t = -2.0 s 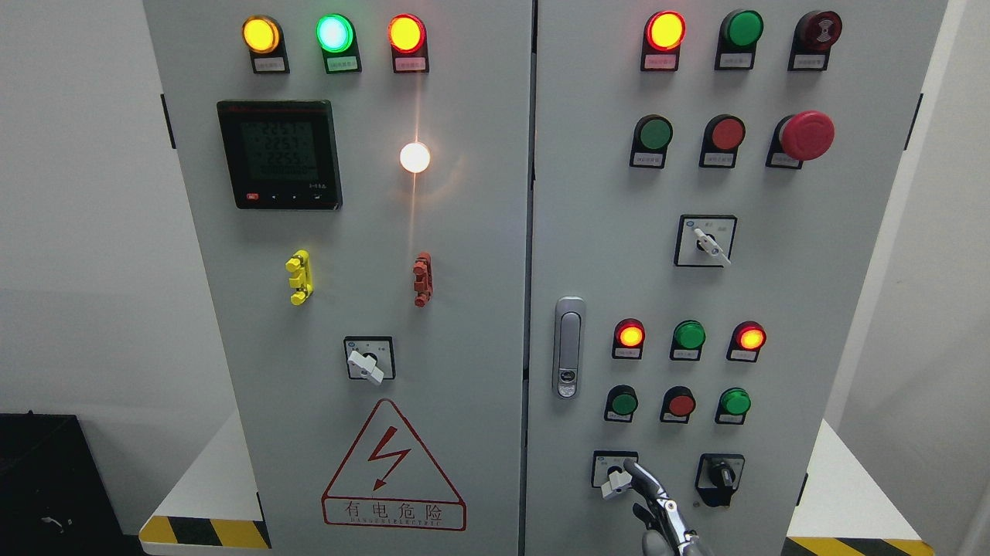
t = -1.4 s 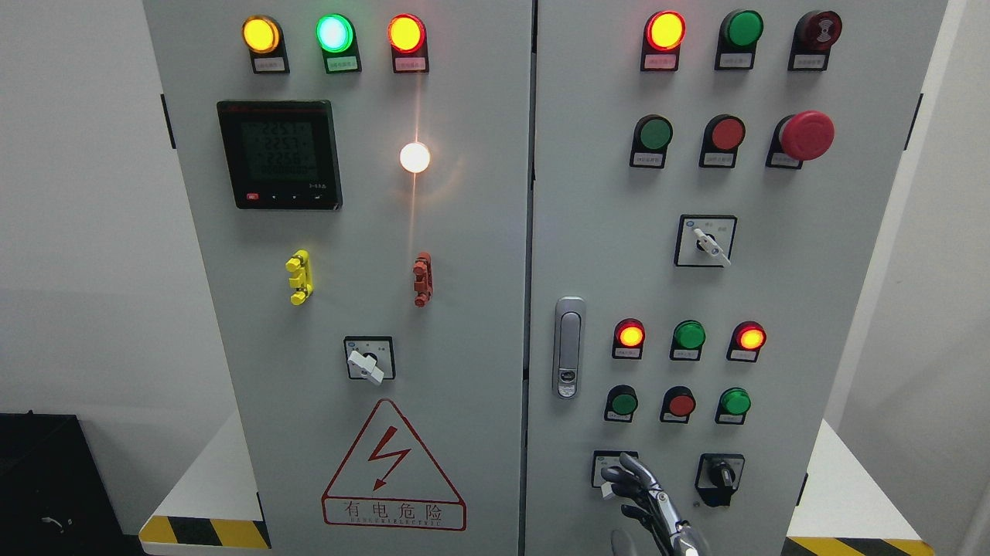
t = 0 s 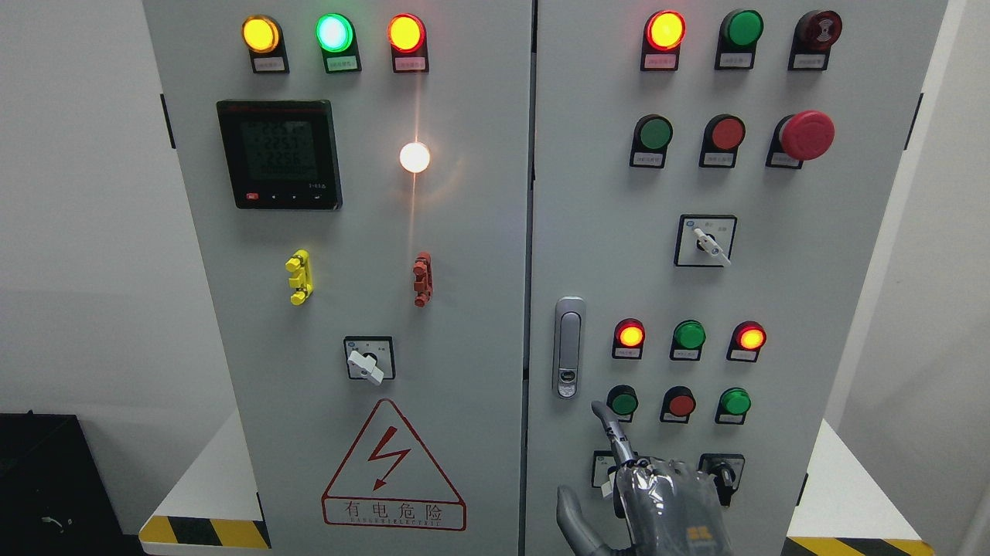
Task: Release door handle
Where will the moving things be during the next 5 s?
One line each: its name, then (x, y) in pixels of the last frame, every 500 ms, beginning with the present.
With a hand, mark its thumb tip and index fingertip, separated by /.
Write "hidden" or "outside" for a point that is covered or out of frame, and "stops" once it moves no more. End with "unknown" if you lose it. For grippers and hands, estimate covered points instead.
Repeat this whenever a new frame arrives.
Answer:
five-fingered robot hand: (563, 490)/(596, 405) (542, 479)/(575, 395) (521, 468)/(555, 386) (525, 461)/(560, 381) (526, 451)/(563, 375) stops

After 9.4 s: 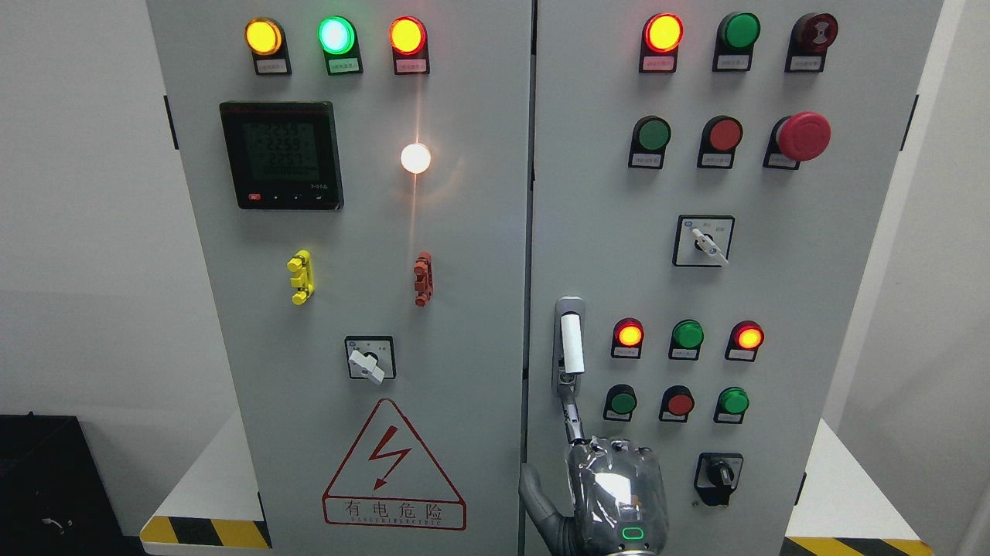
five-fingered robot hand: (524, 466)/(565, 386) (524, 464)/(565, 384) (524, 461)/(566, 382) (525, 457)/(567, 383) (525, 454)/(564, 402) (526, 451)/(562, 420) (534, 447)/(569, 442) (537, 439)/(580, 462) (540, 420)/(591, 451) (544, 393)/(600, 424) (549, 374)/(606, 413)

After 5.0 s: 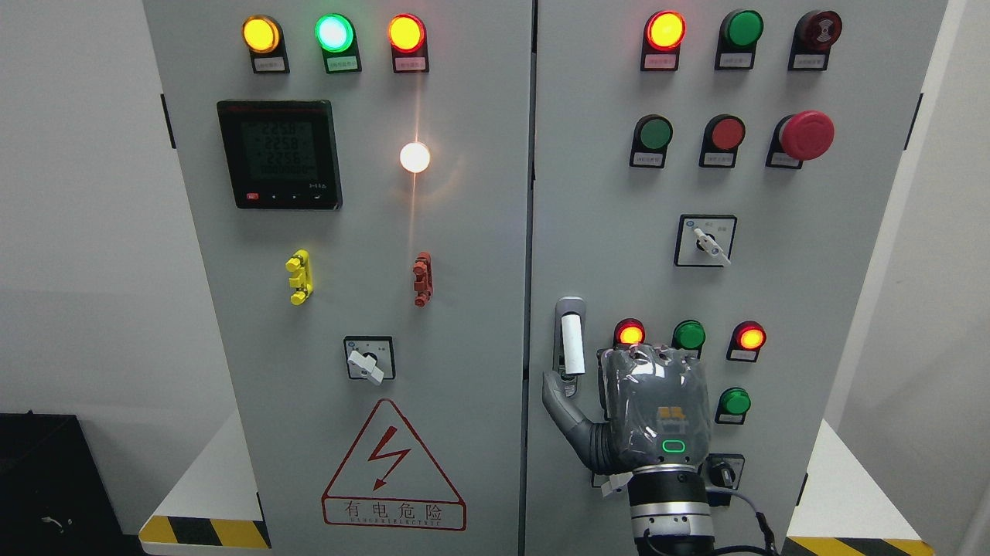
five-fingered robot hand: (549, 374)/(606, 412) (551, 368)/(605, 405) (553, 366)/(604, 401) (554, 365)/(603, 400) (554, 364)/(605, 400) (555, 363)/(607, 400) (556, 363)/(609, 400) (559, 362)/(611, 400) (562, 361)/(612, 400) (565, 361)/(615, 400) (571, 361)/(618, 399)

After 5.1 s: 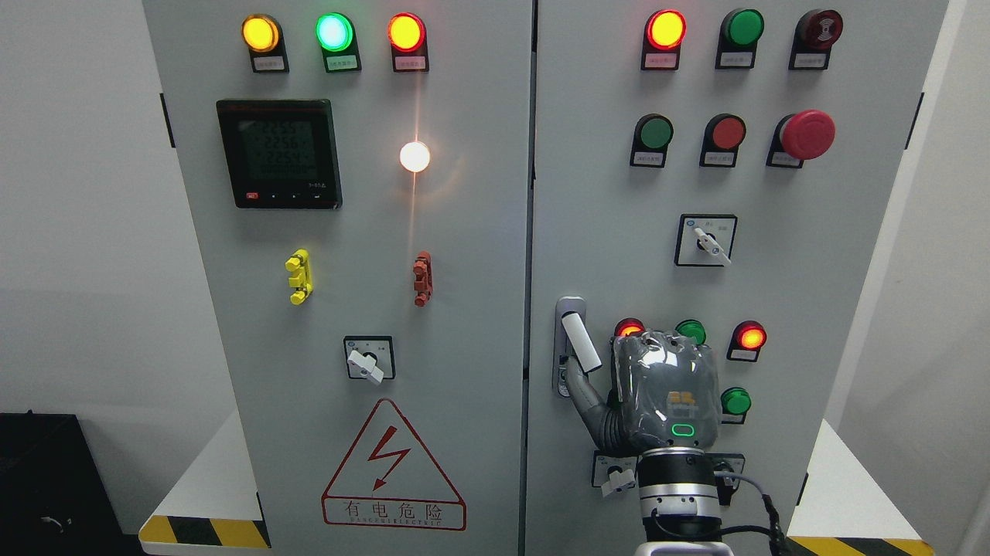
five-fingered robot hand: (572, 361)/(619, 398) (576, 360)/(621, 397) (579, 360)/(624, 397) (580, 360)/(625, 397) (581, 359)/(626, 397) (585, 355)/(630, 396) (589, 353)/(632, 395) (591, 351)/(634, 394) stops

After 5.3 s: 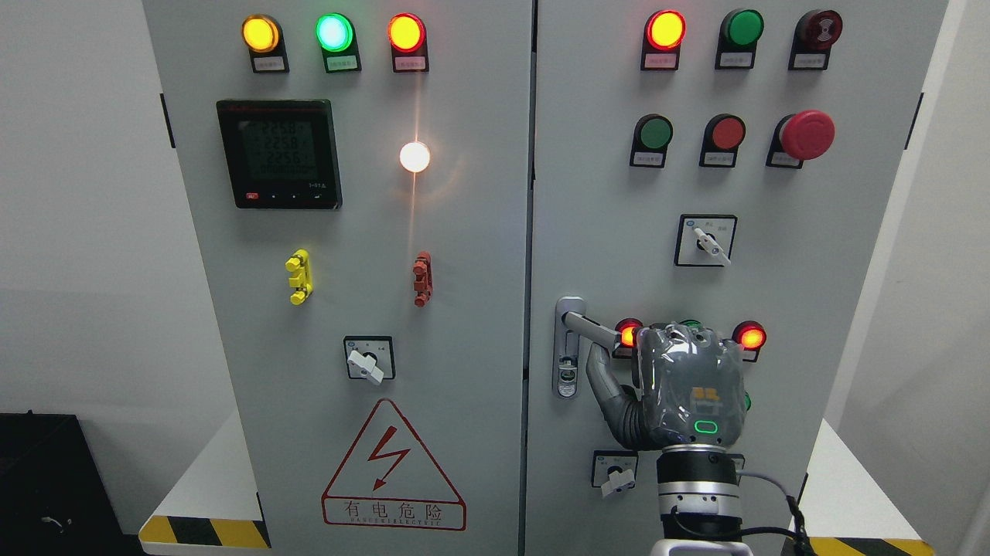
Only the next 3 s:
five-fingered robot hand: (596, 347)/(640, 391) (596, 346)/(640, 391) (597, 345)/(642, 390) (597, 344)/(642, 389) (597, 346)/(642, 392) (607, 366)/(649, 408) (620, 404)/(659, 420)

